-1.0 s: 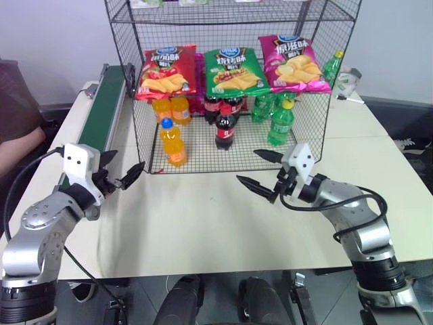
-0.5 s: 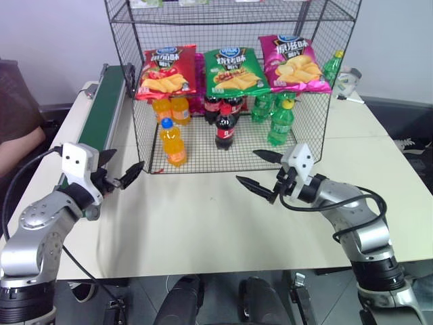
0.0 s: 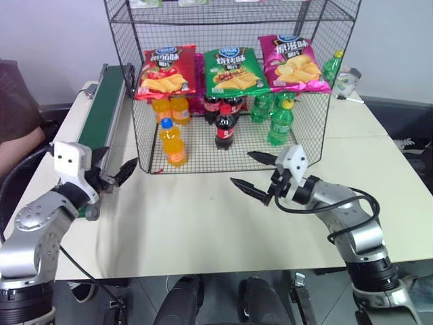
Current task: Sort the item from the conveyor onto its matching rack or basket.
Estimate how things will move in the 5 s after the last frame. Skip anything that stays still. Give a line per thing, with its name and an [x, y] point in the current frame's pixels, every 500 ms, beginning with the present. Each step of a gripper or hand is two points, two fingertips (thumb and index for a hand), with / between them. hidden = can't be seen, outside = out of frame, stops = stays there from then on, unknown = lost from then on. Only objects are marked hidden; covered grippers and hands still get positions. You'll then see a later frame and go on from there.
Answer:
orange soda bottle with blue cap: [173, 144] [173, 144] [173, 144] [118, 120] [85, 72] [93, 76] [85, 91] [79, 108] [67, 130] [55, 155] [52, 165]
left gripper: [110, 148]/[137, 158] [97, 151]/[127, 158] [54, 150]/[89, 154] [24, 158]/[72, 151] [22, 160]/[71, 151] [26, 159]/[75, 152] [27, 165]/[75, 158] [14, 166]/[64, 156] [14, 162]/[62, 152] [16, 162]/[62, 153] [28, 157]/[61, 148]
right gripper: [247, 153]/[230, 178] [237, 154]/[221, 181] [236, 152]/[221, 181] [233, 153]/[219, 181] [233, 152]/[218, 181] [233, 152]/[218, 179] [232, 148]/[217, 176] [232, 148]/[216, 175] [231, 148]/[216, 175] [230, 146]/[214, 174] [228, 148]/[212, 176]
human hand: outside outside [161, 108]/[173, 117] [95, 78]/[112, 84] [68, 45]/[78, 51] [80, 44]/[93, 49] outside outside outside outside outside

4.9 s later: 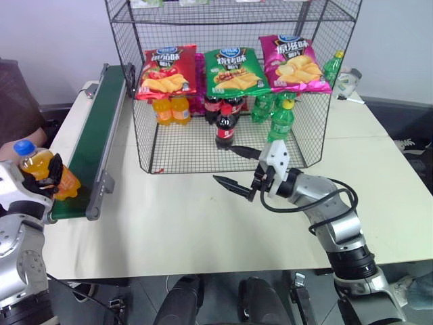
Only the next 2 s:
orange soda bottle with blue cap: [49, 171] [64, 141] [147, 146] [172, 137] [170, 146]
left gripper: [24, 162]/[58, 154] [41, 133]/[76, 124] [133, 135]/[162, 136] [160, 128]/[183, 127] [153, 131]/[187, 131]

